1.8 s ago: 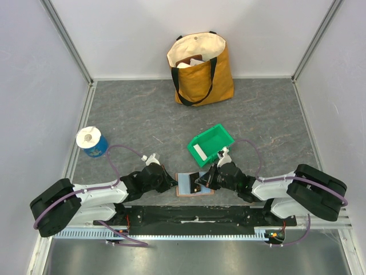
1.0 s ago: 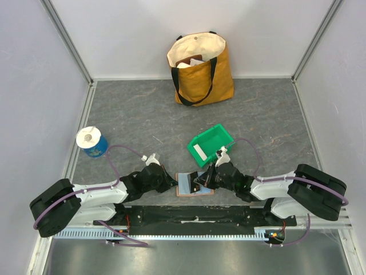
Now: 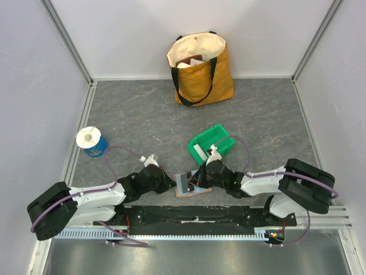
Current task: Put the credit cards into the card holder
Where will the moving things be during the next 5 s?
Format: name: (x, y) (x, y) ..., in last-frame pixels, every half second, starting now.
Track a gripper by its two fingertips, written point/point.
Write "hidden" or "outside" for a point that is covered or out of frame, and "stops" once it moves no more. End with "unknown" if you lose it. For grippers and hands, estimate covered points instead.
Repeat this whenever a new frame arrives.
green plastic bin: (211, 145) (211, 145) (211, 145) (211, 145) (211, 145) (211, 145) (210, 145) (210, 146) (209, 147) (206, 148) (203, 149)
stack of cards with white edges: (200, 152) (200, 152) (200, 152) (200, 152) (200, 152) (200, 152) (200, 153) (199, 153) (197, 153) (196, 153) (193, 154)
robot's right gripper: (189, 181)/(189, 181) (188, 182)/(196, 182) (183, 182)/(191, 182) (183, 183)/(191, 182) (195, 141)/(208, 139) (193, 149)/(207, 145) (190, 154)/(203, 150) (192, 153)/(201, 151) (195, 152)/(199, 151) (198, 150)/(199, 150) (198, 149)/(198, 149)

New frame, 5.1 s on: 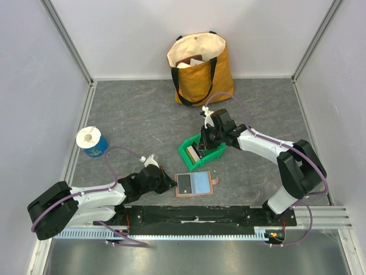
black credit card: (198, 150) (197, 150) (199, 148) hidden hidden hidden hidden hidden hidden (211, 141) (212, 140)
robot's right gripper: (198, 149)/(198, 149) (197, 148)/(197, 148) (200, 146)/(200, 146) (210, 141)/(210, 141) (216, 138)/(216, 138) (215, 138)/(215, 138) (212, 141)/(212, 141) (212, 141)/(212, 141) stops

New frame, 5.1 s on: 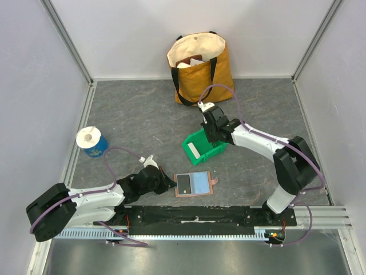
black credit card: (213, 139) (215, 147) (211, 177) (210, 177) (210, 178) (211, 178) (209, 179) (207, 178) (205, 178) (196, 180) (195, 180)
robot's right gripper: (211, 137)/(211, 137) (216, 133)/(216, 133) (210, 176)/(210, 176) (210, 176)/(210, 176) (211, 176)/(211, 176) (212, 177)/(212, 177) (209, 177)/(209, 177) (207, 177)/(207, 177) (204, 177)/(204, 177) (194, 180)/(194, 180) (195, 178)/(195, 178)

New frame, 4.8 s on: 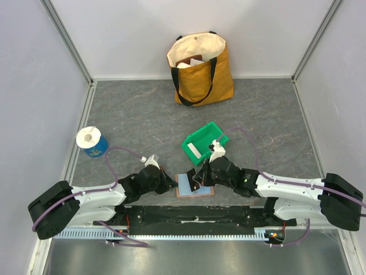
black credit card: (193, 179) (197, 181) (197, 182) (197, 181) (195, 181) (195, 182) (193, 184) (193, 185) (191, 185) (189, 185) (187, 185)
robot's right gripper: (194, 178)/(194, 178) (198, 179)/(198, 179) (198, 180)/(198, 180) (198, 180)/(198, 180) (195, 180)/(195, 180) (194, 182)/(194, 182) (195, 185)/(195, 185) (192, 185)/(193, 185) (191, 183)/(198, 184) (188, 185)/(193, 185) (187, 160)/(199, 158)

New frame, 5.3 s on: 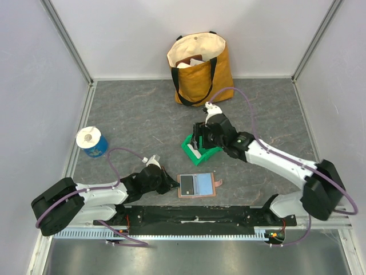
green plastic bin: (205, 143) (205, 143) (205, 143) (204, 144) (204, 144) (204, 145) (203, 146) (203, 146) (202, 147) (200, 147) (197, 149)
stack of cards with white edges: (194, 151) (194, 151) (194, 151) (194, 151) (194, 151) (193, 151) (192, 151) (191, 152) (190, 152) (189, 152) (185, 155)
robot's right gripper: (190, 142)/(204, 139) (188, 150)/(201, 145) (186, 153)/(197, 149) (189, 151)/(196, 149) (191, 149)/(195, 148) (192, 148)/(195, 148) (191, 149)/(194, 148) (193, 148)/(193, 148) (197, 144)/(197, 144) (197, 147)/(197, 147) (194, 151)/(195, 151)

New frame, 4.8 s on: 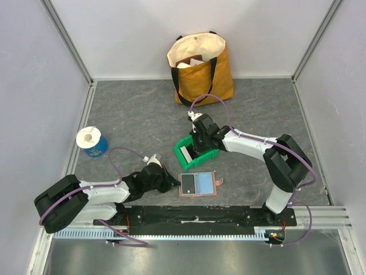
green plastic bin: (197, 149) (196, 150) (194, 151) (194, 151) (194, 151) (194, 151) (192, 149) (191, 144) (191, 144) (194, 140) (198, 137)
brown card holder with blue sleeves: (198, 184) (198, 184) (198, 184) (197, 184) (196, 184) (196, 184) (196, 178) (199, 170) (195, 171) (194, 169) (192, 167)
black credit card: (188, 184) (188, 184) (188, 184) (187, 184) (186, 184) (186, 184) (187, 178) (191, 170) (187, 171) (185, 169) (183, 167)
stack of cards with white edges: (186, 155) (184, 155) (184, 156) (183, 157) (183, 157) (184, 157) (183, 155) (179, 147) (179, 146) (183, 144) (187, 141)
robot's left gripper: (180, 184)/(180, 184) (180, 184)/(180, 184) (180, 184)/(180, 184) (179, 185)/(179, 185) (178, 185)/(178, 185) (178, 185)/(178, 185) (179, 178)/(179, 178) (183, 170)/(183, 170) (179, 172)/(179, 172) (175, 169)/(175, 169) (175, 167)/(175, 167)
robot's right gripper: (195, 149)/(195, 149) (193, 152)/(194, 151) (188, 154)/(190, 153) (182, 154)/(182, 154) (183, 156)/(185, 155) (183, 148)/(199, 143) (178, 155)/(193, 150) (177, 154)/(190, 150) (178, 150)/(192, 147) (176, 148)/(189, 145) (183, 144)/(196, 140)

